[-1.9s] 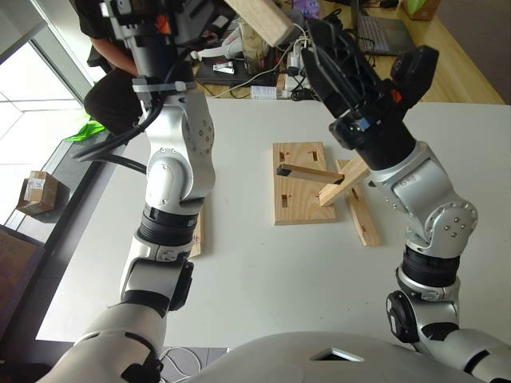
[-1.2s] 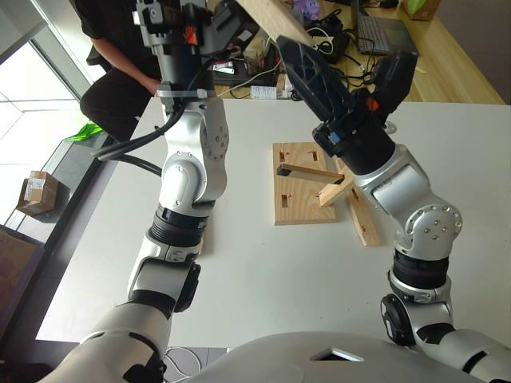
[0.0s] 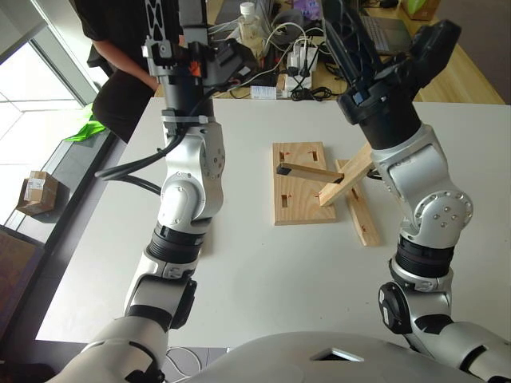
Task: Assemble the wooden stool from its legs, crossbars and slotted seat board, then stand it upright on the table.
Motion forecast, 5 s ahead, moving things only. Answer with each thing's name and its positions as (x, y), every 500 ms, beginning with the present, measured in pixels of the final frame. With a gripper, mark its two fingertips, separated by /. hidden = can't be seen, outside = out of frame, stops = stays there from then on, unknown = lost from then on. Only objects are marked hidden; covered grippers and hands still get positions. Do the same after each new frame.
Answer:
wooden stool leg with black-tipped tenon: hidden hidden (259, 15) (270, 18) (279, 11) (299, 11) (268, 32) (258, 42) (292, 36) (286, 40) (270, 54)
left gripper: (158, 0)/(190, 0) (181, 0)/(208, 14) (204, 4)/(226, 28) (220, 11)/(238, 37) (216, 0)/(243, 32) (182, 32)/(221, 73) (221, 21)/(255, 71) (240, 21)/(273, 74) (234, 19)/(276, 70) (220, 0)/(294, 30) (258, 4)/(295, 57)
right gripper: (326, 0)/(324, 10) (306, 0)/(306, 16) (307, 0)/(306, 18) (332, 0)/(327, 14) (351, 0)/(339, 16) (335, 0)/(351, 0) (270, 30)/(301, 16) (242, 47)/(280, 24) (279, 36)/(314, 16) (275, 57)/(303, 32) (262, 73)/(286, 49)

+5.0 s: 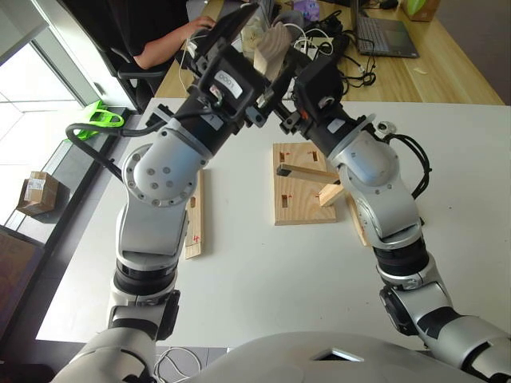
wooden stool leg with black-tipped tenon: (270, 54) (267, 54) (212, 38) (193, 89) (212, 140) (240, 161) (247, 163) (238, 157) (231, 156) stops
slotted wooden seat board: (302, 184) (302, 184) (302, 184) (302, 184) (302, 184) (302, 185) (301, 186) (281, 177) (275, 173) stops
wooden stool leg: (354, 172) (354, 172) (354, 172) (354, 172) (354, 172) (353, 173) (348, 176) (318, 166) (309, 162) stops
wooden crossbar with black ends: (311, 174) (311, 174) (311, 174) (311, 174) (310, 174) (310, 175) (305, 175) (275, 163) (266, 158) stops
left gripper: (258, 4)/(295, 57) (270, 20)/(291, 45) (194, 6)/(223, 13) (144, 54)/(169, 52) (154, 105)/(176, 100) (195, 131)/(216, 124) (205, 131)/(227, 123) (207, 124)/(228, 120) (199, 124)/(221, 119) (197, 118)/(218, 114) (202, 95)/(226, 92)
right gripper: (262, 73)/(286, 49) (257, 76)/(287, 50) (249, 71)/(286, 19) (342, 99)/(381, 70) (389, 141)/(425, 134) (359, 178)/(392, 170) (352, 181)/(384, 168) (349, 166)/(381, 157) (346, 158)/(380, 150) (346, 154)/(381, 145) (320, 93)/(357, 77)

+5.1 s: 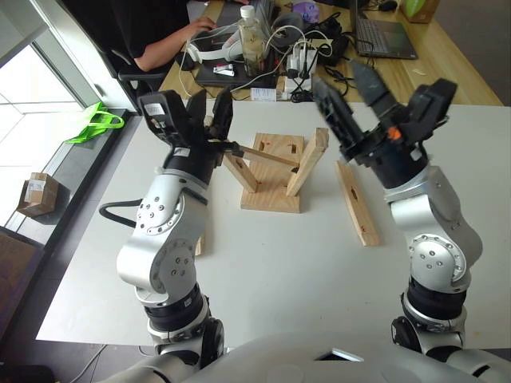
wooden stool leg with black-tipped tenon: (228, 155) (228, 155) (275, 161) (281, 161) (281, 162) (280, 163) (284, 167) (281, 167) (264, 166) (246, 168) (241, 184)
slotted wooden seat board: (275, 172) (275, 172) (291, 169) (294, 169) (295, 169) (295, 170) (294, 172) (293, 172) (290, 174) (285, 179) (276, 188)
wooden stool leg: (308, 161) (311, 154) (342, 136) (346, 138) (350, 140) (353, 142) (354, 143) (352, 143) (344, 152) (332, 165) (328, 170)
wooden crossbar with black ends: (265, 158) (269, 149) (307, 143) (313, 142) (315, 145) (317, 149) (318, 160) (316, 161) (304, 166) (289, 174) (284, 185)
left gripper: (204, 89)/(228, 87) (126, 68)/(151, 59) (154, 102)/(174, 95) (168, 109)/(188, 103) (188, 106)/(209, 103) (197, 92)/(220, 94) (195, 82)/(219, 86) (192, 99)/(214, 98) (197, 150)/(218, 148) (157, 157)/(177, 155) (218, 145)/(240, 150)
right gripper: (314, 77)/(351, 61) (263, 160)/(291, 144) (313, 138)/(343, 128) (301, 103)/(331, 100) (289, 119)/(318, 113) (285, 131)/(314, 120) (287, 143)/(315, 128) outside (363, 126)/(383, 129) (383, 165)/(393, 158) (341, 140)/(362, 135)

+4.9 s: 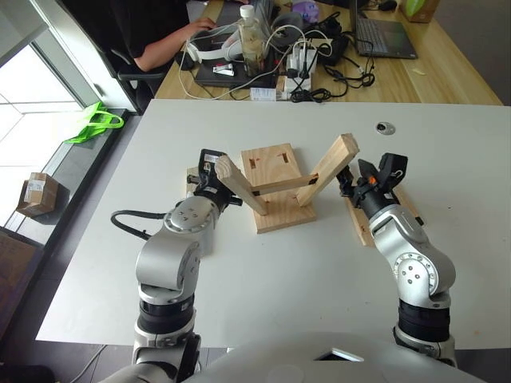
wooden stool leg with black-tipped tenon: (241, 184) (239, 185) (240, 183) (278, 176) (316, 170) (338, 166) (352, 132) (351, 131) (351, 131) (351, 128) (350, 124)
slotted wooden seat board: (276, 188) (275, 188) (274, 186) (279, 184) (284, 183) (286, 181) (295, 194) (294, 195) (294, 195) (299, 196) (305, 197)
wooden stool leg: (328, 170) (326, 170) (325, 166) (328, 147) (330, 128) (331, 117) (291, 111) (288, 112) (288, 112) (285, 115) (281, 119)
wooden crossbar with black ends: (284, 185) (283, 185) (283, 182) (301, 168) (320, 154) (329, 145) (320, 129) (319, 128) (319, 128) (316, 129) (314, 130)
wooden stool leg marked 4: (194, 211) (194, 211) (194, 211) (194, 211) (194, 211) (194, 211) (194, 211) (194, 211) (194, 211) (200, 211) (205, 211)
left gripper: (217, 170)/(236, 172) (224, 46)/(255, 62) (194, 4)/(226, 8) (215, 60)/(241, 61) (236, 116)/(255, 114) (259, 169)/(269, 179) (279, 203)/(286, 214) (260, 184)/(267, 188) (248, 181)/(259, 183) (229, 187)/(241, 188) (211, 193)/(222, 194)
right gripper: (339, 166)/(359, 160) (348, 35)/(374, 38) (347, 61)/(374, 64) (339, 129)/(359, 120) (331, 197)/(344, 176) (287, 215)/(300, 188) (315, 159)/(339, 143) (315, 185)/(338, 186) (307, 176)/(315, 172) (340, 179)/(353, 172) (372, 182)/(392, 172)

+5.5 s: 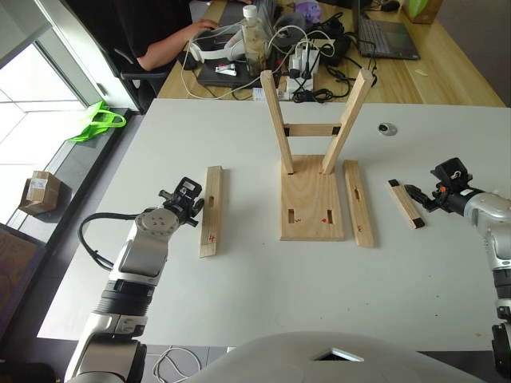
wooden stool leg marked 4: (211, 211) (229, 211) stops
wooden crossbar with black ends: (406, 203) (406, 201) (408, 201) (404, 174) (357, 152) (337, 151) (334, 153) (336, 154) (345, 155) (356, 156) (376, 160)
left gripper: (193, 199)/(204, 199) (216, 194)/(226, 194) (213, 164)/(226, 162) (246, 137)/(261, 136) (285, 127)/(297, 127) (313, 116)/(323, 124) (315, 116)/(329, 124) (297, 107)/(317, 115) (260, 83)/(285, 90) (226, 65)/(255, 72) (205, 75)/(234, 79)
right gripper: (405, 186)/(431, 172) (382, 194)/(403, 181) (387, 189)/(401, 179) (385, 163)/(397, 153) (336, 140)/(351, 124) (317, 144)/(331, 122) (312, 148)/(328, 126) (316, 147)/(333, 128) (332, 140)/(348, 130) (348, 135)/(364, 132) (370, 138)/(385, 138)

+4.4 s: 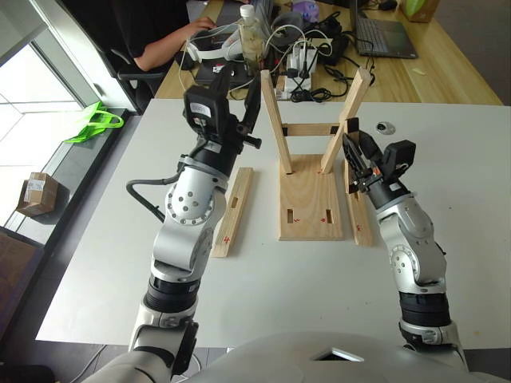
wooden crossbar with black ends: (352, 156) (372, 160) (390, 164) (399, 167) (397, 167) (394, 168) (380, 178) (375, 180) (375, 180) (373, 180) (371, 180)
left gripper: (230, 63)/(259, 70) (210, 73)/(238, 77) (193, 82)/(221, 84) (194, 90)/(220, 90) (202, 100)/(226, 100) (207, 116)/(228, 116) (212, 128)/(232, 128) (211, 129)/(226, 128) (211, 128)/(225, 128) (215, 133)/(228, 132) (218, 138)/(231, 137)
right gripper: (344, 134)/(359, 131) (365, 138)/(381, 137) (385, 141)/(400, 142) (395, 145)/(411, 146) (393, 145)/(408, 146) (392, 145)/(408, 145) (392, 146)/(405, 146) (393, 147)/(405, 147) (373, 164)/(387, 162) (366, 173)/(380, 170) (364, 179)/(378, 176)

